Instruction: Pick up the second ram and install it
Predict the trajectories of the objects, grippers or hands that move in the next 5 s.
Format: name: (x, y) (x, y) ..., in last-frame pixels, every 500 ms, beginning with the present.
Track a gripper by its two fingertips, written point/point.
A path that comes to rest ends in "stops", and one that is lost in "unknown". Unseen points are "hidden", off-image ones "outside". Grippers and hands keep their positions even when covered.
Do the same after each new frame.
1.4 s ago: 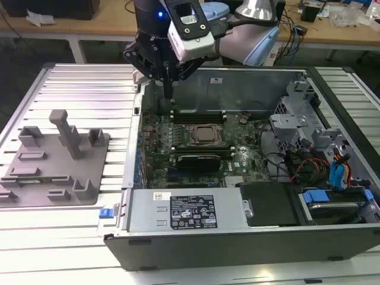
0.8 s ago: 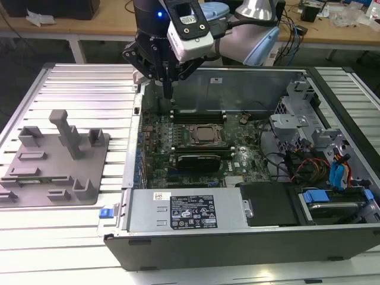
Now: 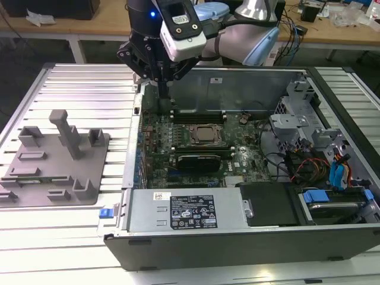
gripper: (162, 106)/(162, 106) (159, 106)/(159, 106) (157, 106)/(157, 106) (154, 106)/(154, 106) (153, 106)/(153, 106) (151, 106)/(151, 106) (149, 106)/(149, 106) (147, 106)/(147, 106) (144, 106)/(144, 106) (140, 106)/(140, 106) (137, 106)/(137, 106)

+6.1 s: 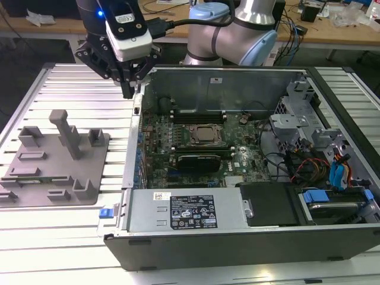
gripper: (128, 106)/(128, 106) (124, 106)/(124, 106) (119, 106)/(119, 106) (115, 106)/(115, 106) (110, 107)/(110, 107) (105, 107)/(105, 107) (101, 107)/(101, 107) (97, 107)/(97, 107) (91, 107)/(91, 107) (86, 107)/(86, 107) (81, 107)/(81, 107)

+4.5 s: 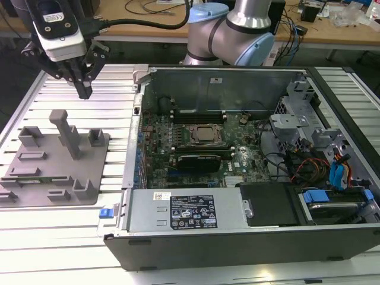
gripper: (86, 107)/(86, 107) (81, 107)/(81, 107) (74, 107)/(74, 107) (69, 108)/(69, 108) (64, 108)/(64, 108) (59, 108)/(59, 108) (52, 108)/(52, 108) (45, 109)/(45, 109) (37, 109)/(37, 109) (29, 111)/(29, 111) (22, 115)/(22, 115)

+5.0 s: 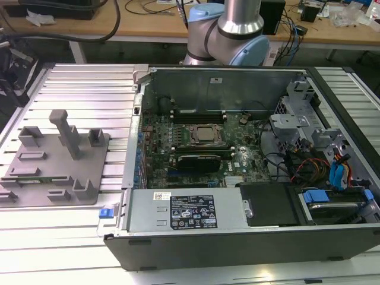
gripper: (22, 115)/(22, 115) (16, 117)/(16, 117) (8, 119)/(8, 119) (2, 120)/(2, 120) (5, 133)/(5, 133) (6, 142)/(6, 142) (6, 143)/(6, 143) (6, 144)/(6, 144) (6, 144)/(6, 144) (6, 144)/(6, 144) (4, 148)/(4, 148)

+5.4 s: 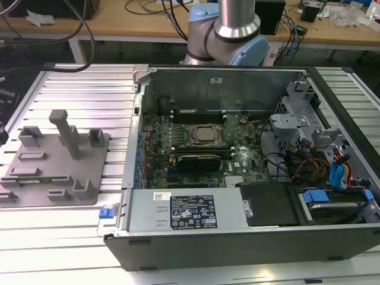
gripper: (1, 153)/(1, 153) outside outside outside outside (3, 164)/(3, 164) (6, 163)/(6, 163) (11, 156)/(11, 156) (10, 156)/(10, 156) (5, 156)/(5, 156) (3, 156)/(3, 156)

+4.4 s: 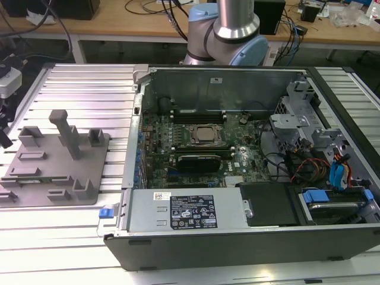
gripper: (7, 156)/(7, 156) (2, 156)/(2, 156) (5, 158)/(5, 158) (11, 163)/(11, 163) (13, 166)/(13, 166) (10, 166)/(10, 166) (10, 166)/(10, 166) (12, 172)/(12, 172) (13, 173)/(13, 173) (16, 175)/(16, 175) (20, 179)/(20, 179)

